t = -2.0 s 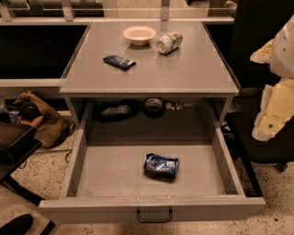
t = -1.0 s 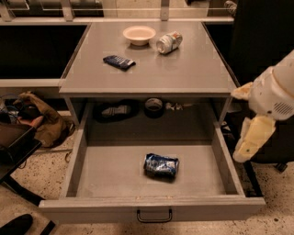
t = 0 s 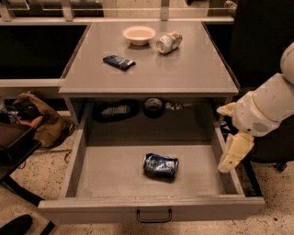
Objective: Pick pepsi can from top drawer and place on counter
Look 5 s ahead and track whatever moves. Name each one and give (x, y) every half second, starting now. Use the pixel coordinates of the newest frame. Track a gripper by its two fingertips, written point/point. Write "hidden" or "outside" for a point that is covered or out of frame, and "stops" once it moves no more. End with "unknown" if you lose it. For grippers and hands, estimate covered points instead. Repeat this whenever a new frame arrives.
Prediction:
white robot gripper: (217, 110)/(222, 170) (206, 123)/(210, 180) (192, 130)/(192, 185) (184, 130)/(183, 187) (179, 129)/(175, 185) (168, 129)/(165, 183) (162, 130)/(159, 182) (159, 134)/(156, 181) (157, 139)/(153, 180) (154, 146)/(151, 172) (154, 147)/(151, 169)

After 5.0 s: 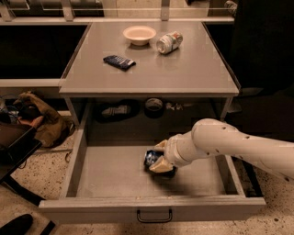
blue pepsi can: (161, 163) (155, 147) (148, 129) (143, 110) (137, 88) (135, 72) (142, 67) (146, 70) (147, 71) stops
white robot gripper: (154, 147)/(151, 169) (147, 133)/(145, 155) (139, 114)/(138, 136) (132, 95)/(132, 119) (125, 73)/(126, 98) (124, 57)/(125, 82) (133, 51)/(132, 76) (138, 55)/(136, 78) (140, 57)/(137, 80) stops

